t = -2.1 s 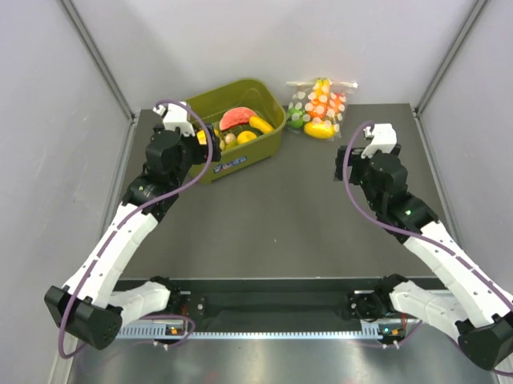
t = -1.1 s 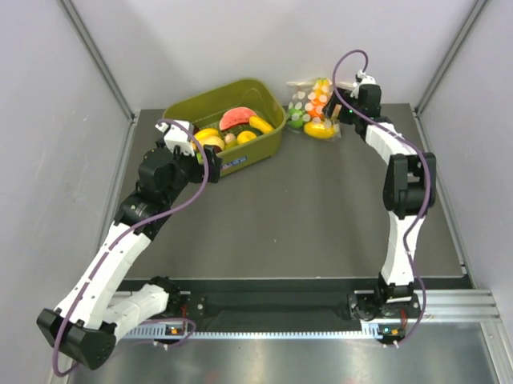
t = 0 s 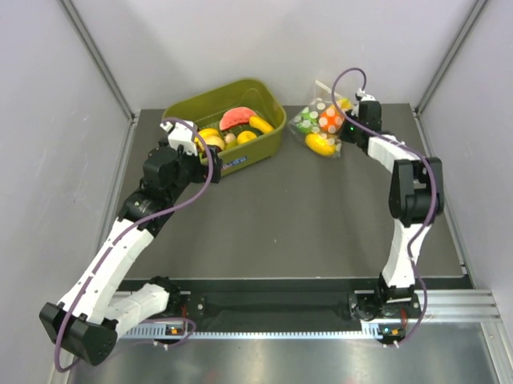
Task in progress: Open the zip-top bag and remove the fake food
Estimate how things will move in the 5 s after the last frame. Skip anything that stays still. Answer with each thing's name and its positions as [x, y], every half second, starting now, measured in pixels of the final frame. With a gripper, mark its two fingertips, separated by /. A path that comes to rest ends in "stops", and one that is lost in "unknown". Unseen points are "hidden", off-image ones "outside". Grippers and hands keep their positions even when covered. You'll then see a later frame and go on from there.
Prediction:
polka-dot zip-top bag: [322, 121] [321, 164] [304, 202] [304, 214] [307, 212] [307, 210] [307, 210] [308, 211] [308, 212] [306, 217] [302, 230]
red-orange fake mango: [342, 122] [340, 160] [322, 192] [323, 202] [327, 195] [320, 191] [317, 190] [314, 191] [308, 193] [303, 204] [297, 217]
robot's left gripper: [191, 155]/[221, 160] [229, 165]/[255, 173] [266, 173]/[288, 184] [274, 191]/[295, 201] [283, 201]/[288, 204] [284, 209]/[285, 209] [285, 212]/[285, 213] [283, 212]/[284, 213] [266, 186]/[287, 198] [292, 160]/[304, 182] [305, 178]/[308, 195]
robot's right gripper: [336, 133]/[336, 133] [333, 164]/[333, 164] [314, 206]/[314, 206] [308, 214]/[327, 207] [338, 195]/[363, 200] [335, 192]/[352, 198] [325, 179]/[339, 185] [322, 176]/[327, 178] [322, 173]/[322, 173] [313, 189]/[313, 189] [303, 207]/[303, 207]

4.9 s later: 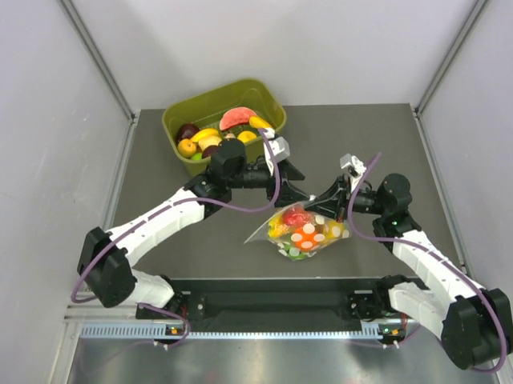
robot's left gripper: [305, 177]/[309, 196] [306, 193]/[306, 209] [304, 189]/[306, 199] [303, 194]/[303, 194] [304, 200]/[304, 200] [300, 183]/[306, 204] [302, 170]/[311, 191] [308, 174]/[315, 193] [312, 188]/[313, 189] [308, 188]/[309, 189] [303, 192]/[303, 193]
robot's right gripper: [303, 207]/[303, 207] [304, 207]/[304, 207] [304, 206]/[304, 206] [303, 212]/[305, 197] [301, 200]/[302, 193] [302, 197]/[302, 197] [301, 197]/[301, 197] [301, 198]/[301, 198] [302, 196]/[302, 196] [304, 195]/[304, 195] [307, 193]/[307, 193]

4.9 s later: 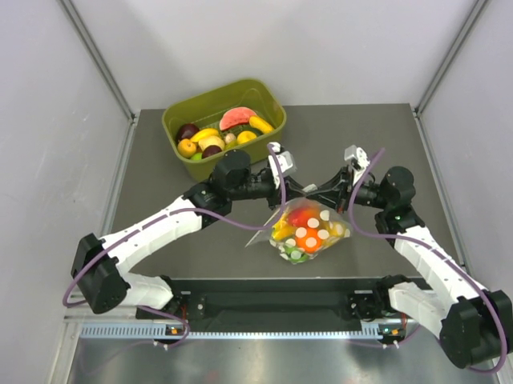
polka-dot zip-top bag: [303, 228] [305, 223] [306, 214] [309, 196] [313, 188] [316, 186] stops
red-orange fake mango: [302, 217] [303, 213] [303, 205] [307, 190] [311, 181] [315, 178] [310, 176] stops
robot's left gripper: [304, 191]/[304, 192] [293, 198]/[293, 199] [282, 206]/[283, 207] [278, 207]/[278, 208] [276, 208]/[276, 208] [289, 210]/[289, 210] [298, 207]/[299, 207] [302, 207]/[302, 208] [303, 208]/[304, 208] [281, 181]/[295, 189] [281, 172]/[294, 175]
robot's right gripper: [306, 193]/[306, 193] [312, 185]/[312, 185] [317, 174]/[317, 174] [320, 154]/[320, 154] [324, 144]/[324, 144] [326, 146]/[340, 142] [330, 170]/[344, 169] [309, 177]/[323, 175] [310, 172]/[312, 171] [314, 170]/[314, 170] [315, 171]/[315, 171]

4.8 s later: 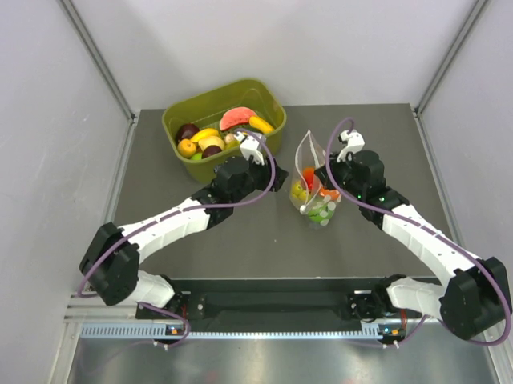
polka-dot zip-top bag: [314, 183] [314, 183] [315, 183] [314, 183] [312, 183] [308, 183] [298, 185] [297, 190] stops
red-orange fake mango: [310, 178] [310, 178] [311, 178] [310, 179] [308, 180] [305, 182] [289, 185] [286, 189] [285, 189] [288, 188] [292, 188]
robot's left gripper: [275, 169]/[288, 172] [291, 169]/[302, 172] [293, 170]/[304, 173] [295, 169]/[306, 172] [292, 170]/[293, 170] [281, 172]/[281, 172] [268, 179]/[268, 179] [274, 186]/[274, 186] [274, 185]/[274, 185] [266, 183]/[266, 183] [255, 184]/[256, 184]
robot's right gripper: [315, 171]/[315, 171] [315, 171]/[315, 171] [316, 172]/[316, 172] [317, 171]/[318, 171] [321, 173]/[321, 172] [324, 173]/[324, 173] [327, 173]/[327, 173] [294, 174]/[305, 169] [280, 189]/[292, 183] [304, 178]/[304, 178] [320, 169]/[320, 169]

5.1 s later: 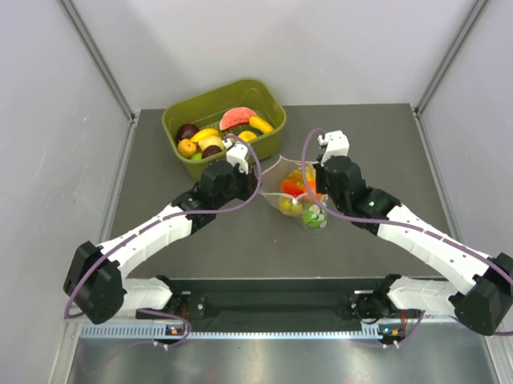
polka-dot zip-top bag: [297, 191] [301, 193] [304, 197] [305, 198] [302, 200] [300, 202] [298, 205] [299, 205] [300, 205] stops
red-orange fake mango: [293, 189] [293, 193] [296, 195] [297, 195] [296, 197] [296, 201] [295, 205] [294, 207] [289, 210] [290, 206] [292, 200]
robot's left gripper: [257, 182]/[261, 183] [283, 174]/[289, 178] [288, 190]/[294, 195] [287, 194]/[294, 199] [282, 203]/[292, 210] [280, 209]/[290, 217] [278, 217]/[290, 226] [280, 225]/[290, 233] [282, 231]/[282, 231] [272, 211]/[284, 218] [274, 206]/[294, 217]
robot's right gripper: [319, 170]/[319, 170] [309, 178]/[309, 178] [309, 181]/[309, 181] [310, 181]/[310, 181] [308, 183]/[308, 183] stops

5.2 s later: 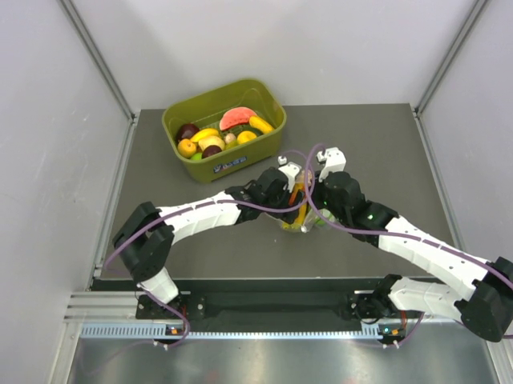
red-orange fake mango: [293, 198] [298, 196] [299, 196] [300, 195] [301, 194] [300, 195] [291, 193] [251, 160] [211, 123] hidden hidden
robot's left gripper: [277, 204]/[297, 215] [287, 209]/[290, 210] [286, 193]/[302, 203] [291, 194]/[308, 209] [294, 193]/[308, 206] [295, 196]/[306, 206] [278, 199]/[290, 210] [235, 167]/[250, 171] [197, 132]/[212, 130] [187, 132]/[213, 129] [227, 135]/[253, 145]

